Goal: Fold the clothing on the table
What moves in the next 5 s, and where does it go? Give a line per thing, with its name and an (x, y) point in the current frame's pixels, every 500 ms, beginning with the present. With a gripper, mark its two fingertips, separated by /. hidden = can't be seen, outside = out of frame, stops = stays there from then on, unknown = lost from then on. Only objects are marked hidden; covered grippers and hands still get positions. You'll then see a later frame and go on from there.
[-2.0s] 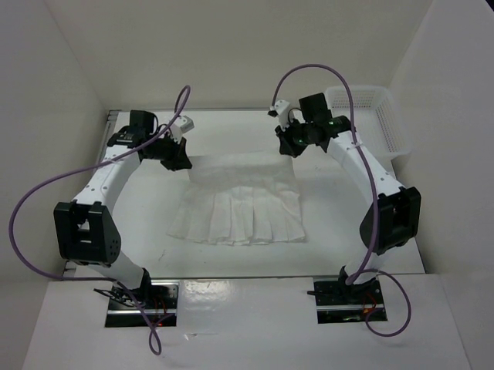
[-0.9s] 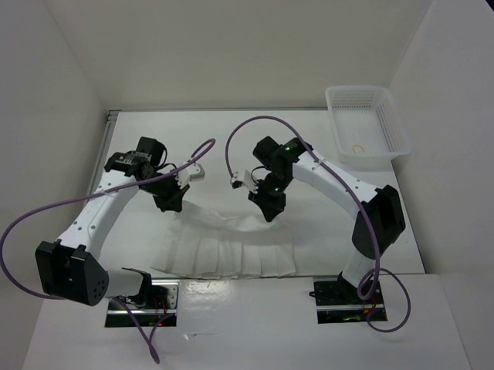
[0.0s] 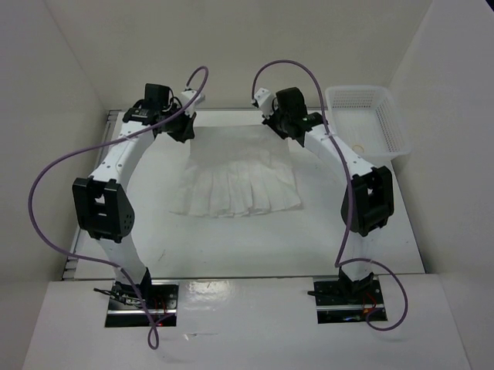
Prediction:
white pleated skirt: (238, 173) (238, 176) (241, 197) (242, 196) (241, 195) (239, 193) (237, 192) (236, 190) (238, 187) (240, 185) (242, 184)
robot's left gripper: (193, 136)/(193, 136) (187, 150)/(187, 150) (155, 184)/(167, 194) (163, 179)/(179, 188) (184, 162)/(199, 169) (196, 173)/(209, 183) (194, 184)/(207, 194) (190, 197)/(203, 206) (178, 174)/(193, 184) (186, 187)/(196, 189) (188, 185)/(195, 187)
robot's right gripper: (280, 126)/(280, 126) (280, 135)/(281, 133) (292, 191)/(302, 166) (278, 191)/(293, 171) (279, 208)/(297, 194) (281, 220)/(299, 206) (286, 204)/(306, 193) (289, 175)/(309, 164) (289, 158)/(310, 144) (309, 171)/(331, 160) (317, 168)/(339, 158)

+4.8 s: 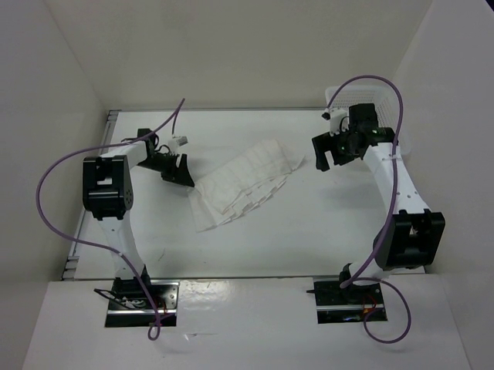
white pleated skirt: (242, 183) (242, 185) (241, 187) (236, 192) (234, 195) (234, 194) (235, 193) (236, 193) (236, 192) (233, 192) (229, 199)
robot's left gripper: (186, 184)/(195, 185) (191, 190)/(197, 191) (193, 196)/(194, 196) (187, 211)/(187, 211) (184, 214)/(184, 214) (185, 211)/(185, 211) (188, 210)/(188, 210) (189, 207)/(189, 207) (190, 205)/(190, 205) (193, 202)/(193, 202) (194, 202)/(194, 202)
robot's right gripper: (317, 167)/(339, 157) (315, 169)/(337, 160) (312, 171)/(333, 163) (308, 175)/(328, 167) (291, 169)/(305, 165) (284, 161)/(296, 157) (270, 161)/(280, 155) (272, 166)/(274, 165) (275, 165)/(275, 165) (254, 152)/(254, 152) (235, 177)/(235, 177)

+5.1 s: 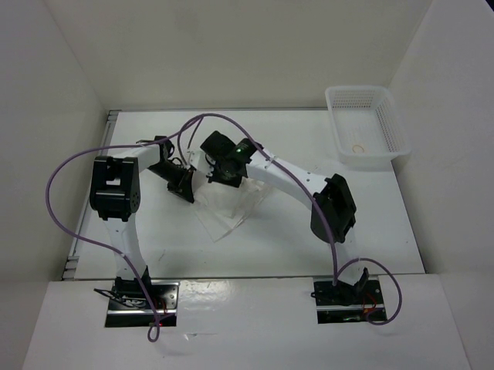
white pleated skirt: (228, 201) (225, 203) (225, 202) (225, 201) (226, 201) (224, 206) (216, 207) (215, 207) (228, 212) (243, 222) (246, 225)
robot's left gripper: (194, 202)/(194, 202) (194, 201)/(194, 201) (194, 200)/(195, 200) (142, 181)/(149, 182) (194, 175)/(199, 179) (211, 209)/(214, 211) (202, 192)/(206, 196) (208, 187)/(212, 190) (219, 197)/(223, 199) (242, 215)/(244, 218) (186, 120)/(203, 134)
robot's right gripper: (232, 181)/(232, 181) (215, 208)/(216, 190) (199, 190)/(204, 163) (274, 168)/(289, 151) (297, 192)/(314, 176) (303, 190)/(322, 176) (301, 190)/(320, 176) (302, 189)/(321, 175) (303, 189)/(323, 175) (305, 190)/(324, 176) (331, 174)/(356, 166)

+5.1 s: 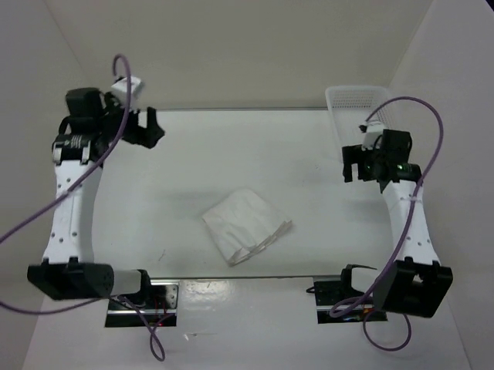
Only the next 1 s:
robot's left gripper: (143, 122)/(168, 133) (107, 186)/(134, 183) (107, 182)/(134, 180)
robot's right gripper: (344, 172)/(371, 168) (362, 178)/(390, 181) (361, 178)/(389, 180)

